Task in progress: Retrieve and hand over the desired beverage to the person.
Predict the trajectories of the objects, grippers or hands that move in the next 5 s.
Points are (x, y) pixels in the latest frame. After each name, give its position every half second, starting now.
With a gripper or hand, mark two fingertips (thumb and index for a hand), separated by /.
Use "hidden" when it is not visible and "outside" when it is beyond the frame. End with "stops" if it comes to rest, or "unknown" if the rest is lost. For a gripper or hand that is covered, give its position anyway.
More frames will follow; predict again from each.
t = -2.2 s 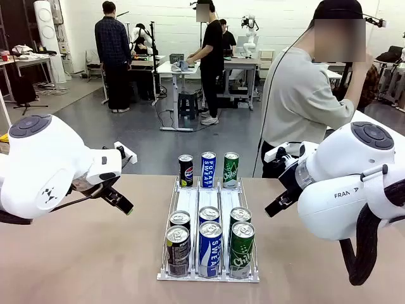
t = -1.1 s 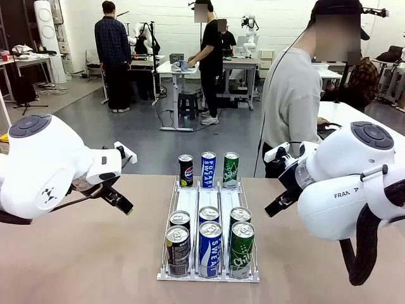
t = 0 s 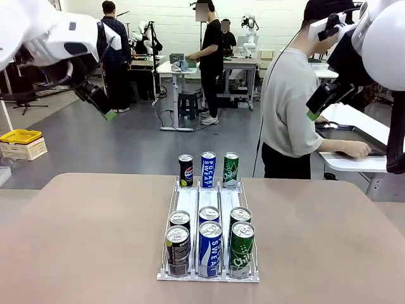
black serving tray: (350, 139) (347, 125) (334, 127) (307, 128) (262, 127) (223, 127) (216, 126) (211, 126) (208, 128) stops
hand on the left: (370, 149)/(367, 155) (358, 133)/(354, 138) (323, 131)/(320, 137) (282, 129)/(278, 134) (229, 124)/(225, 129) (184, 120)/(180, 125) (175, 117)/(173, 123) (167, 117)/(168, 123) (162, 119)/(163, 126) stops
hand on the right: (328, 121)/(328, 125) (324, 109)/(328, 113) (331, 112)/(331, 117) (322, 116)/(320, 121) (289, 119)/(289, 125) (261, 120)/(263, 128) (260, 119)/(261, 127) (257, 121)/(258, 129) (252, 122)/(253, 130) stops
robot's left gripper: (109, 116)/(88, 98) (110, 129)/(91, 114) (25, 103)/(24, 106) outside stops
robot's right gripper: (339, 102)/(310, 116) (332, 109)/(309, 119) outside outside outside stops

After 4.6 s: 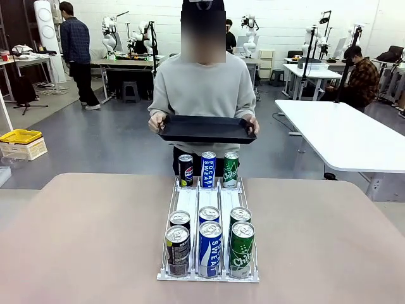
black serving tray: (207, 129) (209, 129) (212, 129) (217, 130) stops
blue Pocari Sweat can: (208, 170) (208, 170) (208, 170) (208, 170) (208, 170) (208, 170) (209, 165) (209, 141) (209, 113) (210, 102) (210, 122)
hand on the left: (160, 122)/(161, 129) (161, 122)/(162, 129) (164, 120)/(163, 127) (172, 120)/(169, 128) (195, 138)/(191, 146) (213, 152)/(207, 160) (215, 149)/(206, 156) (216, 123)/(205, 130) (217, 91)/(205, 99) (218, 80)/(206, 87) (217, 101)/(206, 109)
hand on the right: (251, 122)/(251, 130) (250, 122)/(251, 130) (253, 122)/(254, 130) (258, 124)/(259, 132) stops
robot's left gripper: outside outside outside outside (2, 104)/outside (59, 117)/(39, 115) (65, 118)/(46, 115) (65, 117)/(45, 115) (77, 83)/(63, 96) (80, 80)/(65, 94) (49, 73)/(41, 82)

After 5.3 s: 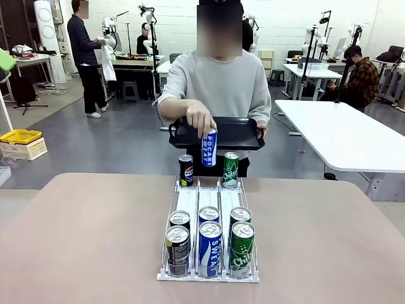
black serving tray: (217, 133) (217, 133) (214, 134) (209, 135) (208, 139) (208, 134) (208, 132) stops
blue Pocari Sweat can: (209, 147) (209, 165) (209, 169) (209, 169) (209, 169) (209, 169) hidden hidden hidden hidden hidden
hand on the left: (215, 128)/(205, 136) (216, 147)/(207, 155) (213, 142)/(202, 150) (170, 134)/(169, 142) (159, 134)/(160, 142) (162, 130)/(162, 137) outside outside outside outside outside
hand on the right: (258, 126)/(259, 134) (258, 127)/(259, 135) (256, 127)/(257, 135) (250, 128)/(252, 136) (248, 133)/(250, 141) (248, 128)/(249, 136) outside outside outside outside (251, 123)/(252, 130)
robot's left gripper: (13, 69)/(9, 79) (19, 73)/(14, 82) (19, 72)/(14, 82) (19, 72)/(14, 82) (98, 123)/(86, 113) (152, 146)/(127, 129) (157, 150)/(132, 131) (232, 208)/(187, 187) (237, 224)/(191, 220) (223, 230)/(181, 229) (222, 229)/(181, 228)

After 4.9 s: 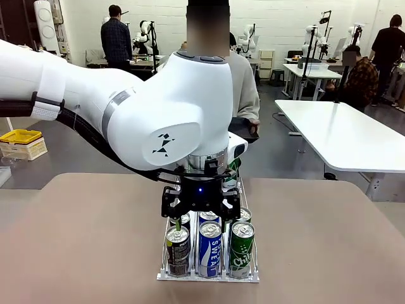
robot's left gripper: (223, 230)/(181, 228) (221, 228)/(180, 227) (221, 228)/(180, 227) (218, 224)/(179, 223) (228, 228)/(190, 226) (231, 233)/(193, 231) (230, 229)/(192, 227) (227, 233)/(189, 231) (219, 240)/(197, 239) (219, 236)/(200, 236) (218, 236)/(200, 235)

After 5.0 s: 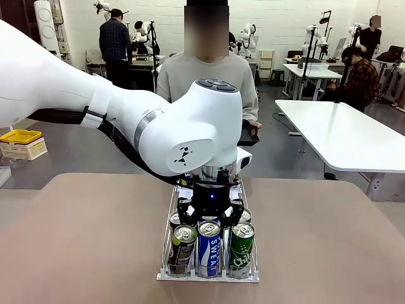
black serving tray: (210, 132) (211, 130) (210, 129) (209, 128) (208, 130) (206, 140) (205, 149) (204, 150) (210, 150) (213, 150) (213, 152)
blue Pocari Sweat can: (209, 249) (206, 212) (205, 182) (203, 151) (202, 133) (202, 133) (202, 134) (203, 133) (204, 125) (196, 127) (192, 136)
blue Pocari Sweat can: (209, 233) (211, 242) (210, 245) (209, 248) stops
hand on the left: outside (161, 126)/(161, 132) (162, 122)/(160, 129) (162, 119)/(160, 125) (161, 120)/(158, 127) (155, 128)/(152, 137) (150, 137)/(147, 147) (149, 138)/(145, 149) (152, 138)/(149, 149) (155, 138)/(152, 149) (154, 140)/(153, 152)
hand on the right: (252, 124)/(253, 132) (252, 123)/(254, 132) (254, 121)/(256, 130) (257, 118)/(258, 129) (259, 120)/(260, 132) (261, 128)/(263, 142) (263, 137)/(265, 151) (264, 138)/(266, 153) (267, 137)/(271, 152) (269, 138)/(273, 152) (269, 140)/(273, 155)
robot's left gripper: (218, 236)/(200, 235) (219, 202)/(194, 200) (215, 129)/(189, 127) (212, 114)/(190, 113) (213, 116)/(191, 115) (213, 116)/(190, 115) (213, 117)/(190, 115) (212, 116)/(190, 115) (216, 110)/(195, 109) (204, 112)/(185, 110) (202, 122)/(181, 121)

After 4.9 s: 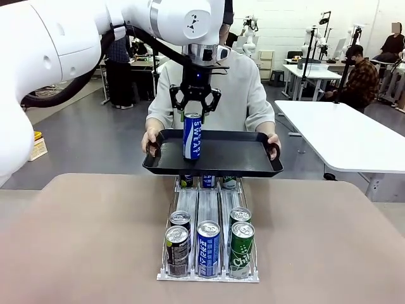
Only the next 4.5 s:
black serving tray: (213, 153) (213, 151) (213, 146) (211, 134) (209, 121) (207, 120) (207, 128) (207, 132) stops
blue Pocari Sweat can: (192, 136) (192, 135) (192, 130) (192, 118) (192, 107) (191, 107) (192, 116) (192, 121) stops
hand on the left: (154, 141)/(153, 152) (155, 139)/(153, 150) (156, 133)/(154, 144) (158, 122)/(156, 133) (160, 110)/(157, 122) (161, 111)/(159, 120) (165, 120)/(162, 127) (165, 125)/(163, 132) stops
hand on the right: (269, 141)/(273, 155) (269, 139)/(273, 153) (268, 135)/(272, 148) (262, 124)/(266, 136) (256, 113)/(260, 124) (251, 113)/(255, 123) (249, 121)/(252, 129) (249, 126)/(251, 133) (248, 127)/(258, 135) (230, 140)/(251, 148)
robot's left gripper: (201, 122)/(183, 120) (204, 119)/(179, 117) (207, 116)/(177, 114) (212, 67)/(177, 64) (175, 75)/(136, 80) (121, 143)/(84, 146) (121, 143)/(84, 146) (121, 143)/(85, 146) (107, 141)/(76, 144) (6, 99)/outside

